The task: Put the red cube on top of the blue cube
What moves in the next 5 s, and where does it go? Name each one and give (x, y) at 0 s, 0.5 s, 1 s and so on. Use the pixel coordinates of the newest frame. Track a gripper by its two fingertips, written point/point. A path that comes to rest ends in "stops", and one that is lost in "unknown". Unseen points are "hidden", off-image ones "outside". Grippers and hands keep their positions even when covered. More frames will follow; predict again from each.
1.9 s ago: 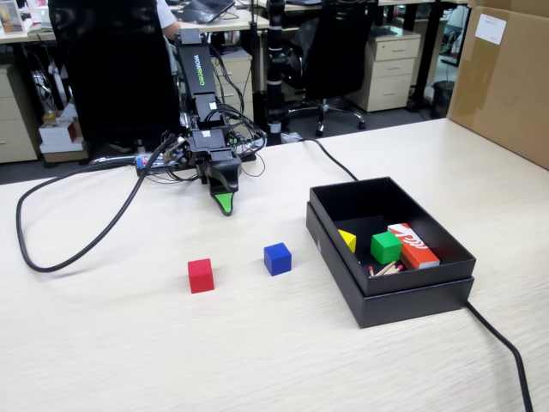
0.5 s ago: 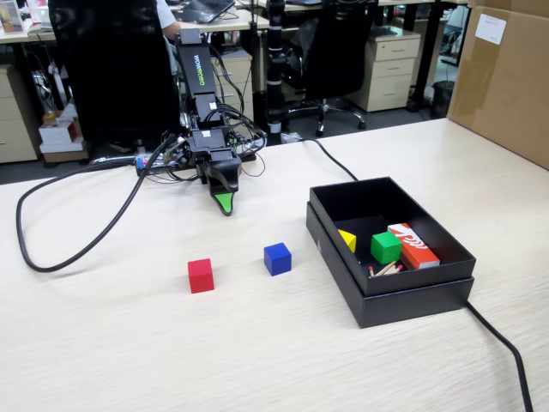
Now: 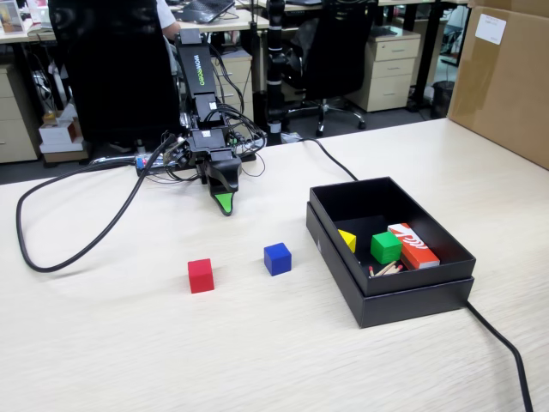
black robot gripper: (228, 215)/(227, 212) (229, 215)/(228, 212) (226, 197)/(221, 205) (208, 194)/(210, 191) (198, 241)/(203, 227) (196, 277)/(201, 255) (194, 288)/(199, 261) (195, 293)/(199, 265) stops

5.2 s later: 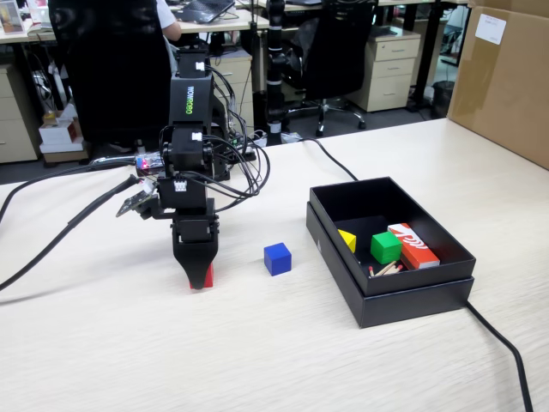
red cube: (201, 272) (200, 263) (209, 227) (238, 227) (267, 227) (277, 232) (275, 237) (276, 238) stops
black robot gripper: (197, 288)/(200, 266) (196, 280)/(199, 257) (208, 244)/(209, 223) (238, 243)/(237, 223) (269, 243)/(265, 223) (280, 247)/(275, 227) (278, 251)/(274, 232) (278, 252)/(274, 233) (279, 255)/(274, 235) (281, 251)/(274, 233) (277, 225)/(268, 218)

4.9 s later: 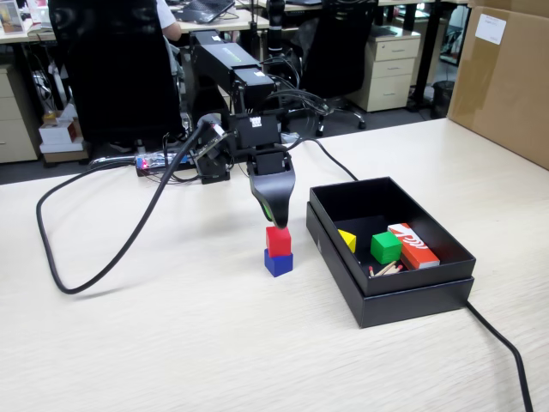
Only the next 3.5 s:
black robot gripper: (281, 227)/(272, 220) (260, 215)/(253, 211) (238, 202)/(235, 202) (231, 199)/(229, 208) (236, 204)/(235, 214) (238, 214)/(238, 212) stops

